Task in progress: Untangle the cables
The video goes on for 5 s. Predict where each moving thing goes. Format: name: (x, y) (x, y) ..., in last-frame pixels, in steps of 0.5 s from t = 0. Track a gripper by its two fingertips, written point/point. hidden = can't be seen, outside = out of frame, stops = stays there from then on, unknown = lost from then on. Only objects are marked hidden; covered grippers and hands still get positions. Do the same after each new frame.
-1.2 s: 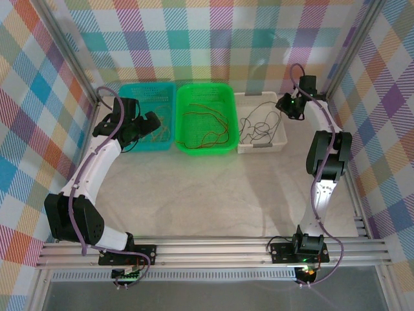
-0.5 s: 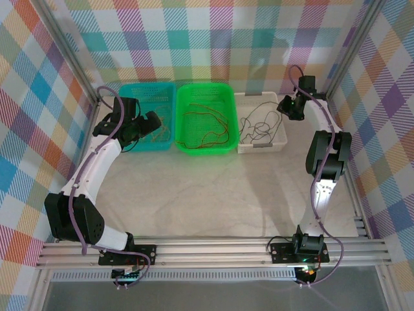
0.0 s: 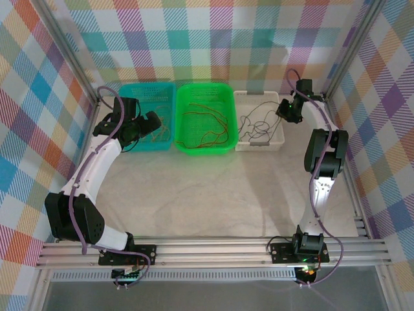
robot's right gripper: (279, 114)/(281, 115) (281, 114)/(284, 115) (282, 115)/(285, 116) (284, 115)/(285, 115) (285, 115)/(289, 116) (286, 113)/(289, 113) (285, 113)/(289, 113) (285, 113)/(288, 113) (286, 113)/(287, 113) (286, 108)/(286, 108) (265, 113)/(265, 113)

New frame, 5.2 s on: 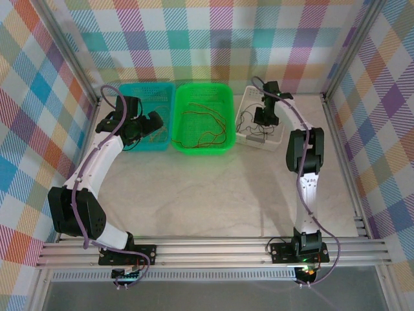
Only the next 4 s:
robot's left gripper: (136, 135)/(156, 123) (136, 135)/(156, 123) (134, 135)/(155, 123) (125, 148)/(149, 141) (115, 157)/(138, 149) (117, 163)/(138, 155) (126, 154)/(148, 150) stops
robot's right gripper: (261, 123)/(262, 123) (261, 117)/(269, 119) (262, 110)/(284, 114) (270, 135)/(292, 137) (274, 142)/(296, 144) (273, 151)/(295, 151) (275, 149)/(297, 150) stops

